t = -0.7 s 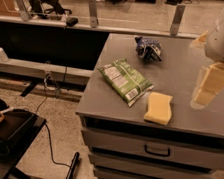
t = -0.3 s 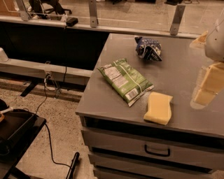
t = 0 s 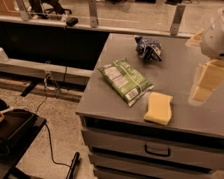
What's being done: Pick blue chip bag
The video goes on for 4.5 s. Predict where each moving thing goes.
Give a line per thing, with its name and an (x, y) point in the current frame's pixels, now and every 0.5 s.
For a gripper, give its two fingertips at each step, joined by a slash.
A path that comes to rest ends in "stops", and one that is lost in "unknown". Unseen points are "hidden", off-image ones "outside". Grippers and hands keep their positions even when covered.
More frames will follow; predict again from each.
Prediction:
blue chip bag: (149, 49) (149, 49) (149, 49) (149, 49) (149, 49) (148, 48) (148, 47) (146, 46) (145, 44) (147, 34)
robot gripper: (194, 104)/(187, 44) (180, 84)/(175, 34) (170, 73)/(168, 29) (162, 66)/(164, 27) (154, 61)/(157, 27) (147, 57)/(150, 30) (143, 51)/(145, 39) (143, 50)/(144, 41) (142, 44)/(144, 36) (145, 34)/(146, 26)

